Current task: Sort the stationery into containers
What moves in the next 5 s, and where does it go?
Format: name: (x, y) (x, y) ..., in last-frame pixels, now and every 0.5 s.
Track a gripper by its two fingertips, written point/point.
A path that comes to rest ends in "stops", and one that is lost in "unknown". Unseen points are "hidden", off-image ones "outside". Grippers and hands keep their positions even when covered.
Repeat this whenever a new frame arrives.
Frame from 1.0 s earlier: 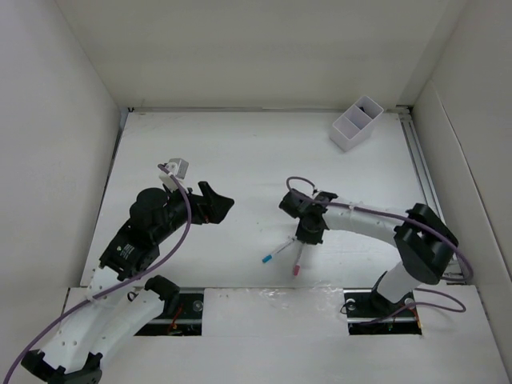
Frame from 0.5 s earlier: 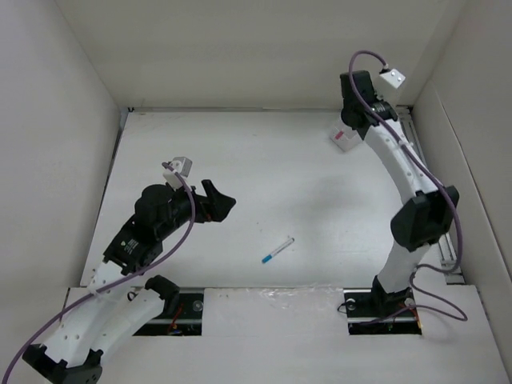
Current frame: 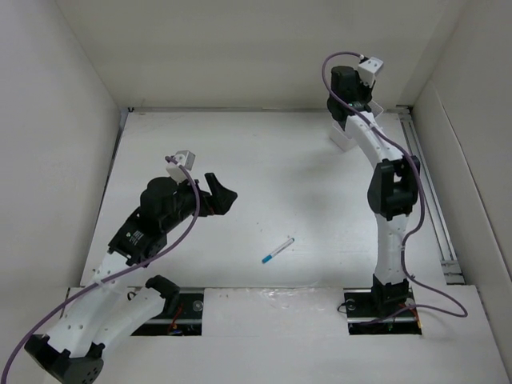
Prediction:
blue-capped white marker: (278, 250) (278, 250) (278, 250) (278, 250) (280, 253) (283, 257) (293, 241) (335, 139) (357, 112) hidden hidden
robot's right gripper: (370, 96)/(371, 97) (365, 101)/(366, 101) (353, 107)/(364, 112) (328, 114)/(328, 114) (292, 232)/(311, 236) (280, 243)/(292, 246) (287, 244)/(287, 244) (327, 128)/(327, 128) (367, 102)/(368, 102) (365, 109)/(366, 109) (338, 100)/(361, 110)

